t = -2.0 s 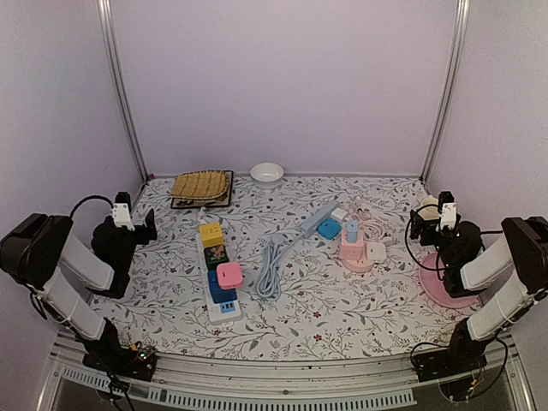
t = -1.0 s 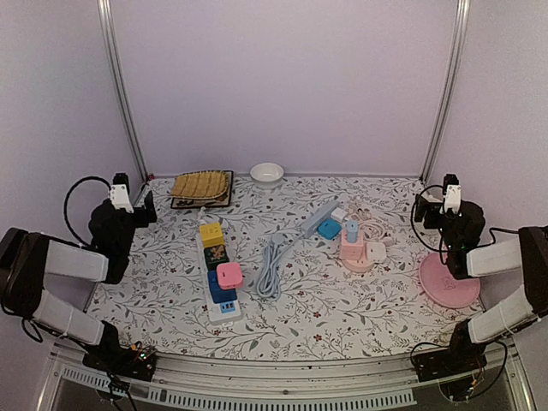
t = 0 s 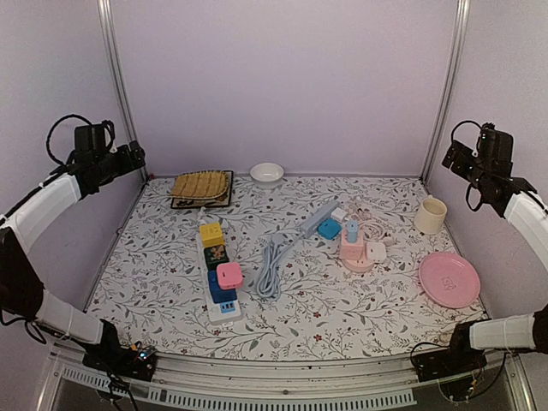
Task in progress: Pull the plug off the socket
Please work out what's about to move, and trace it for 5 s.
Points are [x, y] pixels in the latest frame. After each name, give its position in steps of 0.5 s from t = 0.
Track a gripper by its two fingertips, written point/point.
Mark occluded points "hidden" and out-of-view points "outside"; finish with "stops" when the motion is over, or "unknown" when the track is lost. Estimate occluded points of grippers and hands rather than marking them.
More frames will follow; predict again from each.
small light blue plug: [352, 231] [352, 231] [352, 231] [348, 234] [339, 241] [319, 255] [314, 258] [314, 258] [314, 258] [316, 257] hidden
flat white square adapter: [376, 252] [376, 252] [376, 252] [372, 253] [363, 257] [344, 268] stops
pink cube adapter: [352, 245] [352, 245] [352, 245] [348, 248] [338, 255] [318, 267] stops
round pink socket: [358, 259] [358, 259] [358, 259] [355, 261] [346, 266] [327, 278] stops
coiled pink cord: [375, 233] [375, 233] [375, 233] [375, 233] hidden hidden hidden hidden hidden hidden [334, 246]
robot's left gripper: [117, 164]/[144, 153] [168, 182]/[195, 178] [213, 209]/[241, 209] [229, 202]/[257, 201] [251, 218]/[278, 218] [269, 245]/[294, 250] [278, 253]/[302, 258] [275, 252]/[300, 257] [281, 251]/[306, 256] stops
robot's right gripper: [449, 150]/[477, 168] [377, 195]/[408, 205] [345, 218]/[372, 222] [344, 225]/[361, 227] [336, 233]/[344, 234] [310, 251]/[319, 251] [304, 251]/[324, 251] [305, 252]/[320, 251] [309, 255]/[318, 254] [309, 253]/[319, 252] [301, 222]/[311, 222]

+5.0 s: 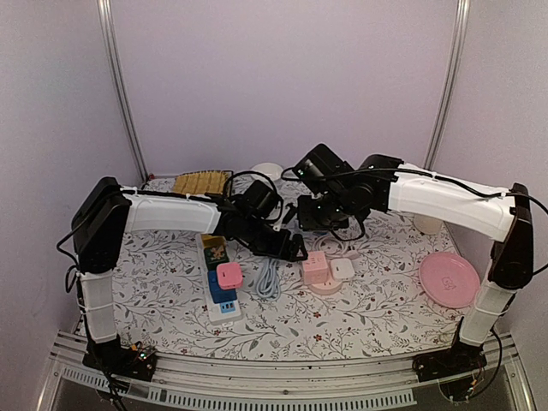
small light blue plug: hidden hidden [380, 229] [385, 238] [392, 244] [394, 246] hidden hidden hidden hidden hidden
robot's left gripper: [280, 254]/[306, 258] [280, 241]/[306, 247] [276, 215]/[304, 220] [265, 215]/[294, 220] [264, 216]/[293, 222] [265, 220]/[292, 225] [272, 237]/[298, 245] [285, 251]/[309, 262] [285, 250]/[309, 261] stops
robot's right gripper: [302, 222]/[312, 222] [342, 215]/[351, 217] [381, 216]/[388, 219] [385, 229]/[391, 233] [382, 233]/[401, 244] [393, 211]/[416, 225] [345, 243]/[370, 254] [334, 265]/[353, 279] [335, 266]/[344, 276] [335, 267]/[338, 270] [334, 264]/[337, 267]

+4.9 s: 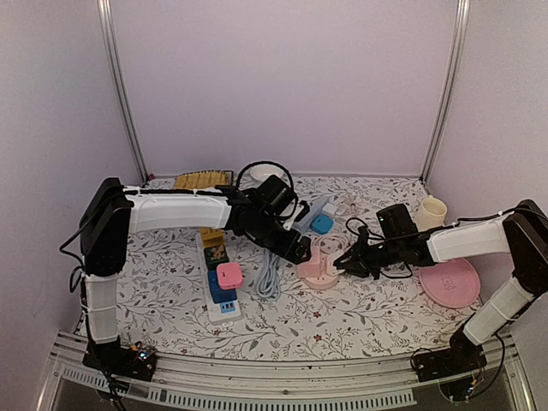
flat white square adapter: [335, 264] [329, 262] [325, 262] [319, 249] [322, 234] [363, 249] [386, 266] stops
pink cube adapter: [309, 262] [304, 261] [299, 261] [294, 257] [289, 253] [290, 256] [290, 257] [290, 257] [290, 257] [291, 257] [296, 259]
round pink socket: [319, 275] [316, 273] [311, 272] [304, 270] [298, 268] [300, 268] [301, 268] [301, 268] [301, 268] [301, 268] [306, 269]
robot's left gripper: [283, 247]/[308, 259] [281, 244]/[307, 256] [281, 243]/[307, 256] [278, 246]/[304, 258] [268, 259]/[294, 273] [281, 239]/[307, 252] [280, 226]/[307, 238] [277, 228]/[305, 240] [276, 231]/[304, 243] [280, 248]/[306, 257] [289, 245]/[312, 250]
robot's right gripper: [335, 264]/[337, 267] [330, 262]/[333, 265] [324, 263]/[327, 266] [315, 249]/[317, 252] [320, 237]/[323, 239] [366, 245]/[370, 248] [383, 263]/[387, 266] [382, 267]/[394, 275] [378, 243]/[397, 255] [341, 232]/[356, 243] [326, 253]/[327, 254]

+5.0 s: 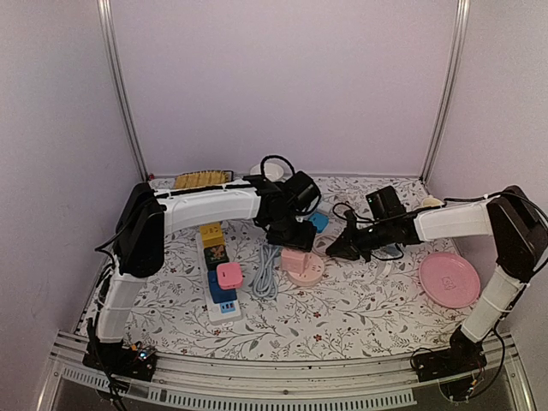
pink cube adapter: [295, 259] [301, 264] [306, 268] [306, 265] [306, 262] [306, 259] [304, 257] [297, 259] [302, 250] [303, 247] [309, 240]
round pink socket: [306, 269] [311, 275] [315, 278] [316, 276] [316, 273] [316, 271] [312, 269] stops
robot's left gripper: [288, 244]/[311, 249] [289, 256]/[318, 260] [295, 266]/[318, 268] [299, 261]/[321, 263] [298, 257]/[320, 261] [297, 253]/[319, 256] [296, 251]/[317, 255] [289, 253]/[311, 256] [291, 249]/[312, 255] [300, 237]/[322, 243] [291, 231]/[313, 229]
robot's right gripper: [327, 252]/[328, 253] [322, 258]/[323, 258] [326, 267]/[327, 268] [322, 270]/[322, 271] [320, 269]/[320, 270] [319, 264]/[319, 265] [316, 263]/[317, 263] [314, 264]/[314, 265] [312, 264]/[313, 264] [313, 263]/[314, 263] [321, 251]/[322, 251]

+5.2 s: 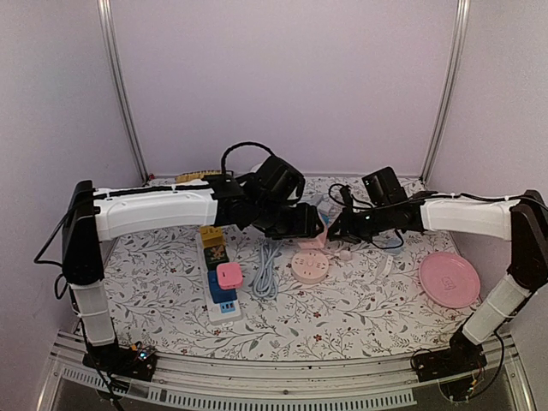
pink cube adapter: [313, 235] [331, 234] [347, 266] [373, 294] [371, 294] [364, 289] [358, 286] stops
robot's left gripper: [300, 230]/[321, 229] [319, 228]/[338, 225] [339, 264]/[356, 263] [365, 290]/[382, 293] [353, 284]/[378, 291] [343, 276]/[366, 284] [327, 248]/[353, 254] [273, 233]/[301, 233] [271, 223]/[298, 223] [281, 220]/[305, 223] [283, 220]/[303, 225]
robot's right gripper: [326, 235]/[329, 236] [340, 214]/[359, 218] [359, 227]/[382, 233] [372, 233]/[396, 241] [372, 240]/[396, 248] [366, 240]/[391, 247] [354, 229]/[378, 235] [337, 234]/[360, 239] [326, 244]/[350, 246] [340, 225]/[365, 228] [352, 217]/[379, 219]

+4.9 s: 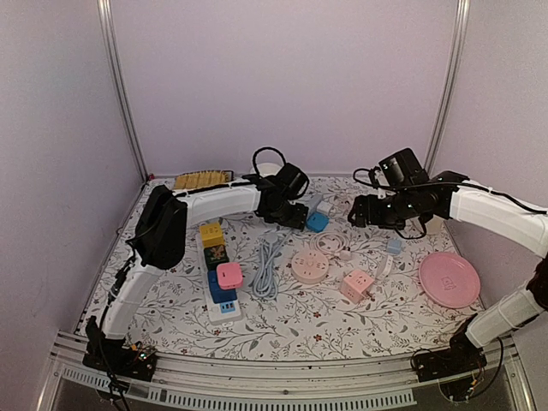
grey-blue power strip: [306, 212] [304, 210] [304, 207] [306, 203] [316, 216] [331, 223] stops
bright blue square adapter: [318, 222] [316, 220] [315, 219] [316, 215] [327, 228] [342, 237] stops
small white charger plug: [325, 207] [323, 205] [323, 201] [327, 195] [337, 205] [353, 214] stops
bundled grey-blue cable: [267, 268] [267, 268] [266, 273] [266, 282] [278, 301] [288, 313] [288, 315] [289, 317] [291, 319] stops
robot's left gripper: [280, 218]/[301, 222] [291, 223]/[304, 226] [295, 225]/[302, 226] [299, 220]/[306, 220] [308, 236]/[316, 237] [321, 243]/[329, 245] [320, 244]/[328, 245] [317, 246]/[326, 247] [317, 248]/[326, 249] [315, 248]/[324, 249] [318, 244]/[326, 245]
robot's right gripper: [349, 218]/[376, 221] [358, 223]/[385, 226] [360, 221]/[386, 227] [345, 218]/[365, 229] [343, 210]/[358, 224] [350, 208]/[359, 224] [352, 210]/[355, 218] stops

